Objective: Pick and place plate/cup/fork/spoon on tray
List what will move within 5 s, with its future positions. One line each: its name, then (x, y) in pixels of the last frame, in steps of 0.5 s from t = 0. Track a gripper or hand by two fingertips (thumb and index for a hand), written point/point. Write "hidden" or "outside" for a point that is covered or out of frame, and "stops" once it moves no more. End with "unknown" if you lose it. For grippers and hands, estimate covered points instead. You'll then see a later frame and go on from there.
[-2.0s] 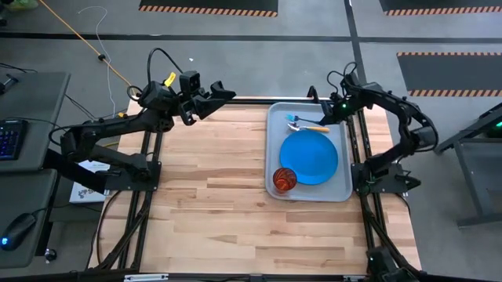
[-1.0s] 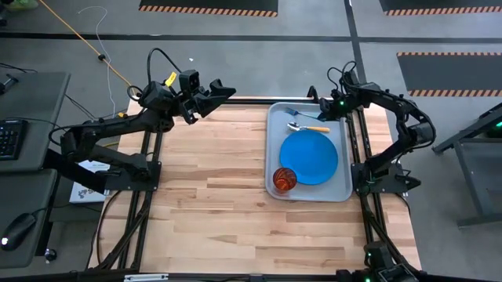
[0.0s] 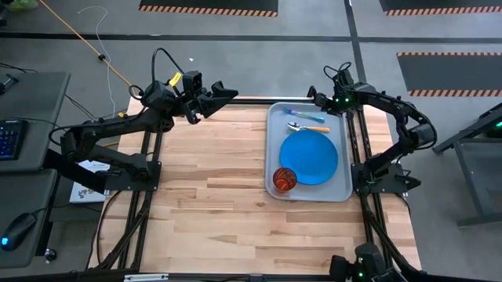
robot's right gripper: (321, 111)/(326, 113) (323, 114)/(328, 115) (325, 131)/(325, 131) (325, 130)/(325, 130) (307, 111)/(307, 111) (285, 101)/(285, 101) (282, 107)/(282, 107) (278, 112)/(278, 112) (285, 108)/(285, 108) (302, 108)/(302, 108) (302, 113)/(302, 113)

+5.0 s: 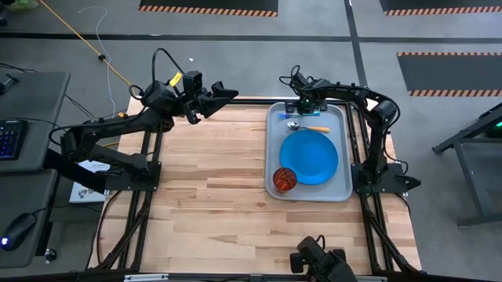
robot's right gripper: (302, 113)/(302, 113) (308, 118)/(308, 118) (314, 116)/(314, 116) (311, 109)/(311, 109) (289, 125)/(289, 125) (281, 124)/(281, 124) (283, 124)/(283, 124) (283, 121)/(283, 121) (279, 116)/(279, 116) (282, 126)/(282, 126) (282, 121)/(282, 121)

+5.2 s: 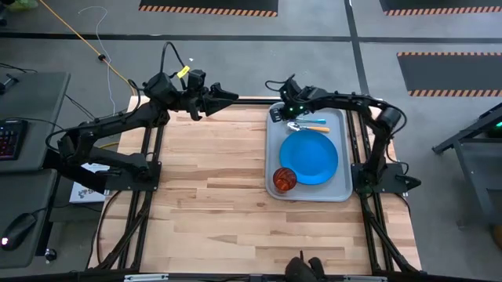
robot's left gripper: (238, 97)/(233, 102) (240, 111)/(237, 115) (219, 117)/(219, 117) (205, 131)/(205, 131) (197, 136)/(197, 136) (197, 140)/(197, 140) (197, 145)/(197, 145) stops
robot's right gripper: (280, 118)/(280, 118) (284, 116)/(284, 116) (285, 115)/(285, 115) (285, 121)/(285, 121) (287, 122)/(287, 122) (296, 122)/(296, 122) (303, 133)/(303, 133) (327, 145)/(327, 145) (320, 157)/(320, 157) (317, 158)/(317, 158) (315, 165)/(315, 165)

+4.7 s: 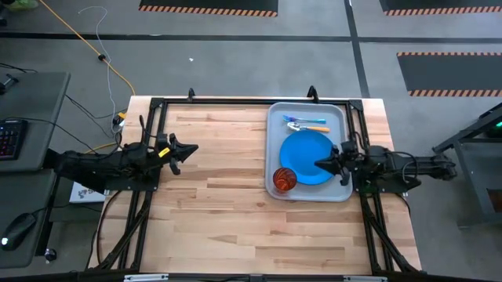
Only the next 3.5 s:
human hand: outside outside outside outside outside (1, 220)/(18, 204) (2, 225)/(18, 208) (3, 230)/(19, 212)

